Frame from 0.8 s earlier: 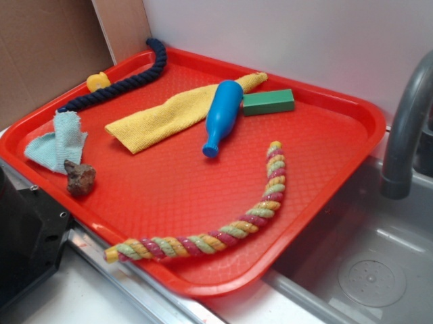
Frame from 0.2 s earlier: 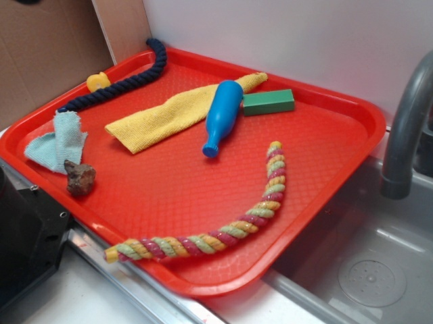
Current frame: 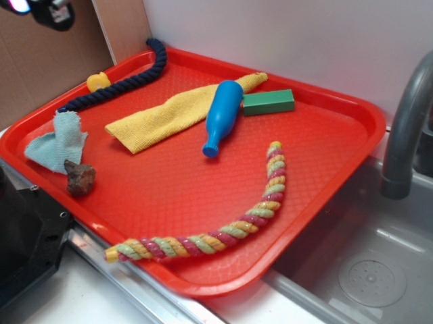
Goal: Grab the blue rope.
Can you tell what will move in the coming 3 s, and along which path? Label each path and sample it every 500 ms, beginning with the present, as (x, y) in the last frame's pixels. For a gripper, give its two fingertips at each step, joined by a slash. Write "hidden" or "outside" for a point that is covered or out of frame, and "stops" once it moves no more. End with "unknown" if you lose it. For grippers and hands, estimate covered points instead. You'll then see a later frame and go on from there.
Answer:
dark blue rope: (127, 83) (127, 83) (127, 83) (127, 83) (127, 83) (127, 83) (130, 93)
robot's right gripper: (41, 10)/(73, 23) (111, 58)/(131, 73) (115, 66)/(138, 89) (111, 56)/(136, 81) (120, 70)/(143, 90) (142, 69)/(163, 88) (155, 88)/(169, 99)

